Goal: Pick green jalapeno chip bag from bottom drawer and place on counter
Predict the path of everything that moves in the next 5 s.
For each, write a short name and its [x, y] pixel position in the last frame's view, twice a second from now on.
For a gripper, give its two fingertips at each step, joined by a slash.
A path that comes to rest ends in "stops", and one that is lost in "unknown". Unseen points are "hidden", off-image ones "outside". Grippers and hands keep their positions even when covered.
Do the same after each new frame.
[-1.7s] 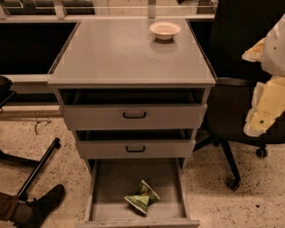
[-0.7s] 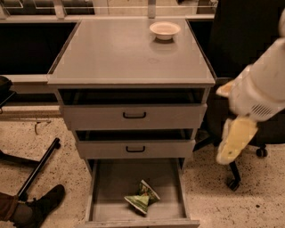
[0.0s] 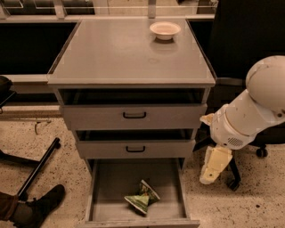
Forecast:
robot gripper: [200, 118]/[204, 182] [193, 127]/[192, 185] [185, 136]/[180, 189] [178, 145]/[172, 193] [174, 154]/[168, 200] [172, 159]/[166, 204] [166, 163]/[163, 206] [158, 169]/[157, 210] [152, 171]/[151, 213] [148, 172]/[147, 214] [147, 174]/[147, 216]

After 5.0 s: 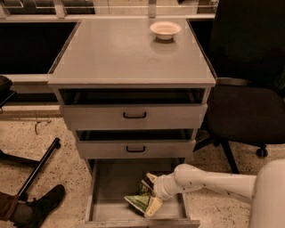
green jalapeno chip bag: [143, 197] [143, 197] [143, 197] [143, 197] [143, 197] [143, 197] [142, 197] [142, 196] [138, 191] [132, 182] [130, 172]
robot gripper: [147, 174]/[147, 216] [146, 174]/[146, 214] [146, 174]/[145, 212] [145, 176]/[144, 212] [143, 178]/[142, 214] [141, 182]/[140, 214] [139, 188]/[138, 208] [138, 192]/[138, 202] [135, 186]/[134, 194] [129, 177]/[127, 184] [127, 167]/[126, 174]

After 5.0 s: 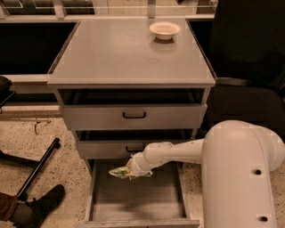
green jalapeno chip bag: [130, 172] [129, 172] [124, 164] [117, 152] [110, 140] [114, 136] [123, 141] [121, 134] [115, 113] [106, 95] [105, 92]
robot gripper: [127, 167]/[126, 174] [126, 166]/[125, 174] [120, 158]/[120, 165] [112, 146]/[112, 153] [105, 134]/[105, 140] [108, 128]/[109, 136] [117, 134]/[118, 142] [115, 127]/[116, 135] [109, 106]/[110, 114] [101, 82]/[102, 92] [99, 79]/[101, 89]

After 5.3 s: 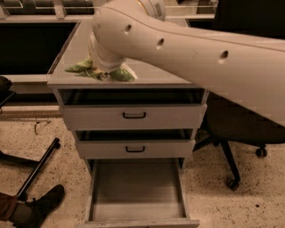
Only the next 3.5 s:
green jalapeno chip bag: [102, 71] [102, 50] [110, 44] [110, 53] [109, 61] [108, 67] stops
robot gripper: [94, 61]/[96, 71] [95, 41]/[96, 50] [106, 37]/[106, 45] [105, 46]/[106, 54] [104, 55]/[105, 63] [103, 61]/[105, 69] [103, 61]/[105, 69] [99, 41]/[109, 74]

